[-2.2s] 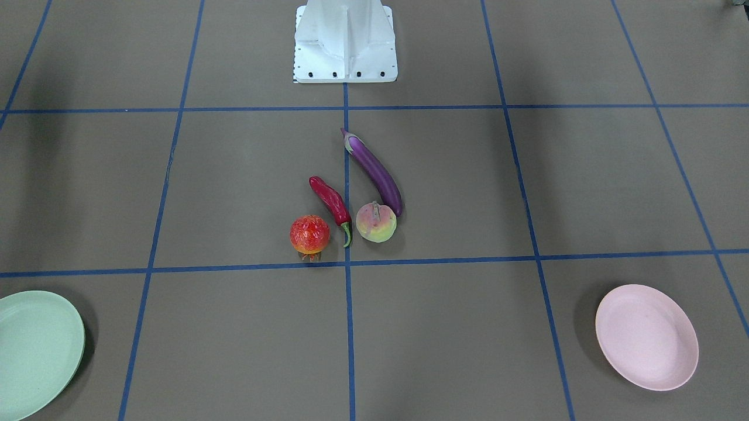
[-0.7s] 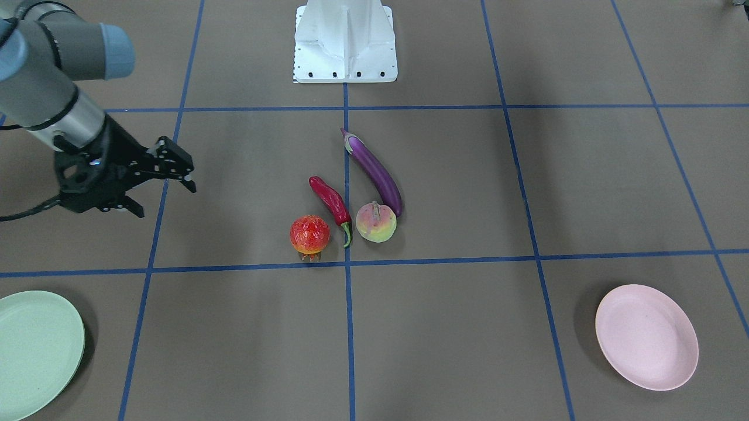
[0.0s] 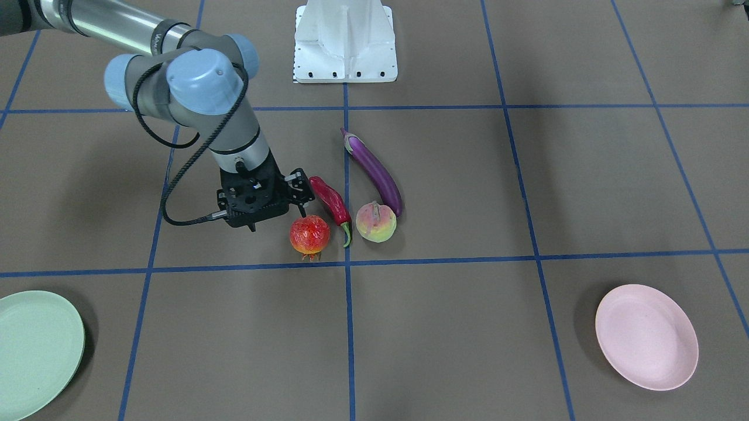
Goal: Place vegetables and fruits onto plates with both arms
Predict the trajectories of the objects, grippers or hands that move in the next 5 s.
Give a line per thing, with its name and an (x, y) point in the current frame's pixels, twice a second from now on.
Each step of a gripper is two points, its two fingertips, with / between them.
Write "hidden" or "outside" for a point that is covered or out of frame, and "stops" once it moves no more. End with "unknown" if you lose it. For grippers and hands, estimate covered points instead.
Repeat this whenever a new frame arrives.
red pomegranate: (309, 236) (309, 236) (309, 236) (309, 237) (282, 252) (196, 297) (110, 342) (39, 356) (24, 348) (11, 338) (1, 330)
robot's right gripper: (302, 215)/(256, 229) (332, 223)/(288, 232) (333, 230)/(290, 239) (329, 234)/(291, 241) (325, 240)/(290, 248) (260, 276)/(220, 291) (134, 328)/(93, 353) (59, 344)/(16, 368) (71, 344)/(16, 370) (232, 313)/(183, 326) (366, 260)/(321, 266)

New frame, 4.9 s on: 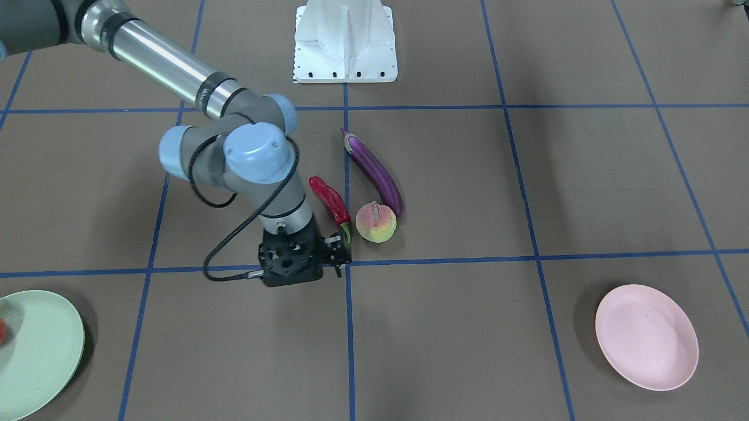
pink-green peach: (376, 222) (376, 222) (376, 222) (376, 222) (376, 225) (340, 242) (220, 291) (100, 340) (29, 332) (31, 326) (37, 322)
robot's right gripper: (336, 276)/(290, 283) (404, 231)/(359, 234) (400, 224)/(357, 226) (397, 221)/(355, 223) (394, 221)/(352, 222) (394, 229)/(356, 233) (312, 283)/(268, 293) (123, 329)/(74, 351) (48, 319)/outside (44, 313)/outside (8, 308)/outside

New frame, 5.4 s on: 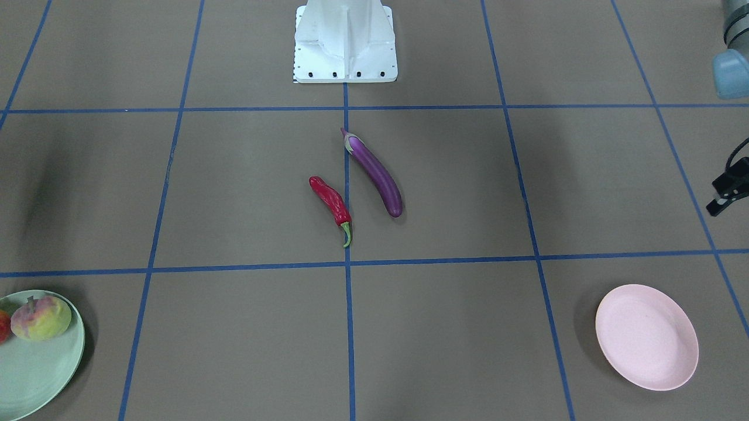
purple eggplant: (376, 173) (376, 173) (376, 173) (376, 173) (377, 176) (399, 191) (479, 228) (585, 275) (660, 308) stops
robot's left gripper: outside/(709, 214) (622, 222)/(579, 211) (485, 199)/(446, 199) (412, 191)/(374, 202) (399, 198)/(374, 207) (415, 216)/(398, 220) (516, 271)/(495, 269) (657, 341)/(634, 333) (672, 352)/(640, 341) (657, 354)/(602, 339) (548, 307)/(498, 306)

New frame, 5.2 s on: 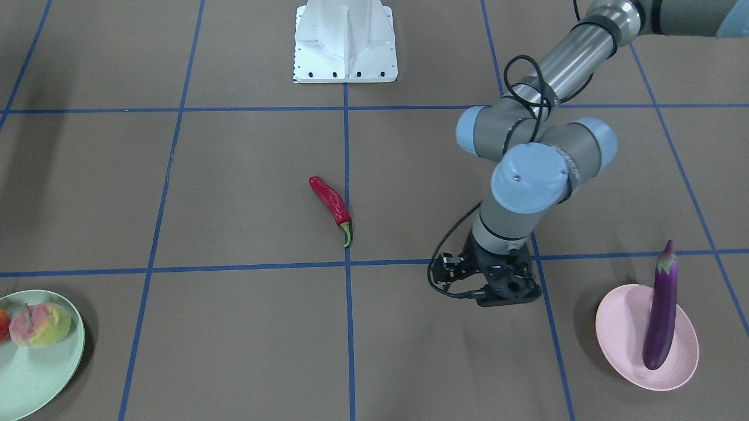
red chili pepper: (332, 205) (332, 205) (332, 205) (333, 205) (355, 220) (389, 244) (447, 275) (566, 322) (648, 354) (640, 351) (631, 347)
robot's left gripper: (490, 282)/(445, 287) (384, 224)/(345, 237) (356, 192)/(320, 206) (351, 196)/(326, 206) (346, 199)/(328, 205) (354, 217)/(339, 221) (462, 283)/(445, 284) (605, 353)/(586, 350) (671, 361)/(650, 355) (688, 357)/(633, 342) (686, 346)/(631, 332)

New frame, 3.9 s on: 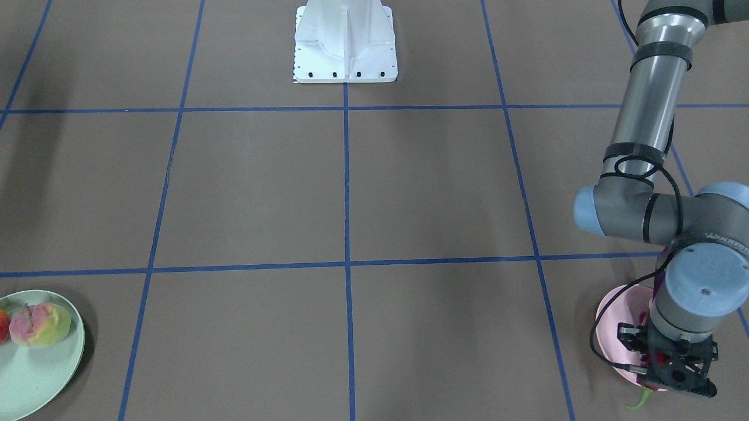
red chili pepper: (651, 355) (642, 352) (634, 348) (625, 344) stops
robot's left gripper: (661, 362)/(641, 357) (689, 359)/(639, 346) (681, 351)/(625, 336) (723, 310)/(668, 300) outside/(709, 198) outside outside outside outside stops

